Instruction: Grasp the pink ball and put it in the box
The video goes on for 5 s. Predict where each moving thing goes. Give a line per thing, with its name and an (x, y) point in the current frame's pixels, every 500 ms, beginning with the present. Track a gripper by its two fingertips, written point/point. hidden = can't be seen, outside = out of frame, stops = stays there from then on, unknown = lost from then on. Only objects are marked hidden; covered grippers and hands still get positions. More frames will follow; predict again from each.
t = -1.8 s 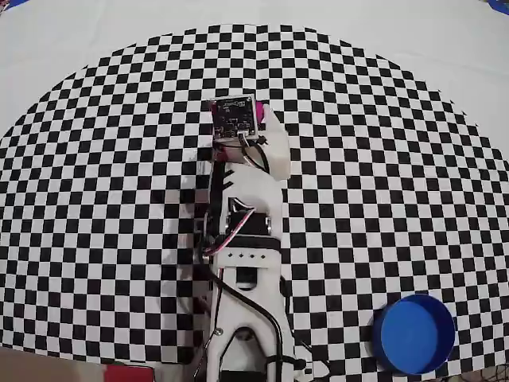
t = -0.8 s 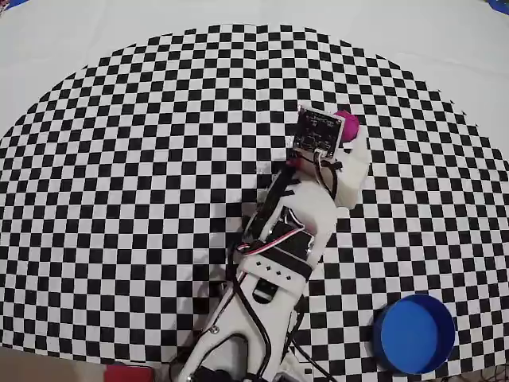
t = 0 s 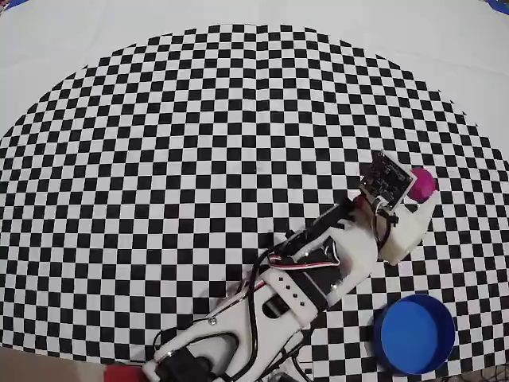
pink ball: (420, 184) (447, 224) (455, 251) (462, 277) (470, 304) (462, 307) (452, 313) hidden hidden hidden hidden
gripper: (459, 158)/(444, 147) (491, 205)/(479, 191) outside/(506, 239) outside outside/(507, 280) (505, 301)/(501, 284) (496, 307)/(493, 290) (489, 312)/(486, 295) (478, 324)/(477, 307) (472, 330)/(471, 313) (470, 331)/(468, 314)

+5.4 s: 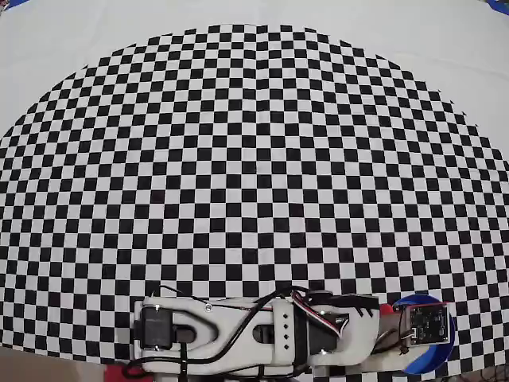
gripper: (469, 331)/(468, 314) (467, 332)/(466, 315) (469, 332)/(468, 315) (469, 332)/(468, 315) (469, 332)/(468, 315) (469, 332)/(466, 301) (472, 328)/(469, 296) (485, 280)/(481, 245) (470, 210)/(468, 202) (406, 136)/(406, 136) (304, 116)/(304, 116)

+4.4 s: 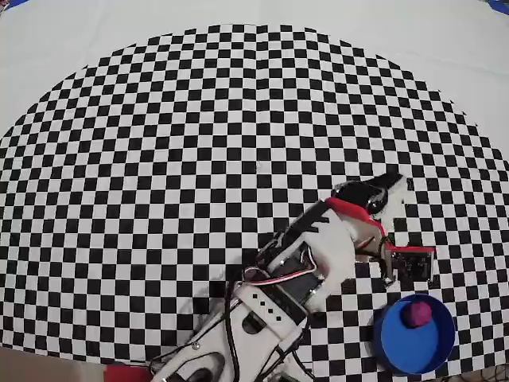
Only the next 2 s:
gripper: (423, 150)/(422, 149) (320, 116)/(320, 116) (265, 138)/(265, 138) (247, 159)/(247, 159) (247, 172)/(247, 172)

